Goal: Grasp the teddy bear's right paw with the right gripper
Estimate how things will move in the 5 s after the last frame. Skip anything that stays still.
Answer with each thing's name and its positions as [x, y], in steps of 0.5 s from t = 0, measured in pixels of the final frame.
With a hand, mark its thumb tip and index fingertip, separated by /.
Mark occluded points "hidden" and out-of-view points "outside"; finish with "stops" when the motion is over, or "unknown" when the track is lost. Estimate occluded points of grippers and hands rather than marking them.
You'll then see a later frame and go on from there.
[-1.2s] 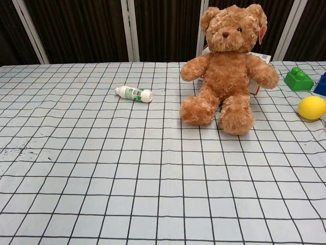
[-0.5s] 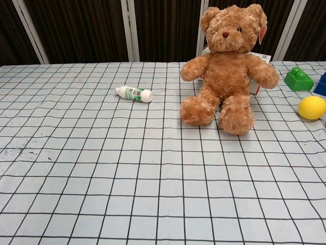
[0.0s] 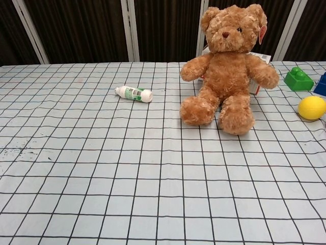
robot hand with orange thumb tip: outside outside [290, 77]/[300, 57] [264, 82]/[272, 60] [260, 81]/[269, 64] [258, 80]/[267, 66] [258, 77]/[269, 66] [258, 75]/[269, 65] [258, 73]/[269, 62] [256, 69]/[269, 57] [255, 70]/[266, 59]

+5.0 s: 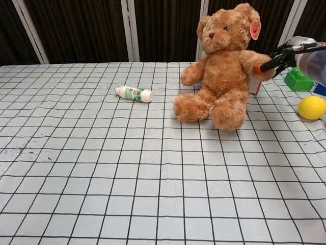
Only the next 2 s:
robot hand with orange thumb tip: [255, 69]/[266, 58] [254, 81]/[266, 69] [251, 81]/[262, 69] [253, 82]/[263, 69] [260, 92]/[268, 67]

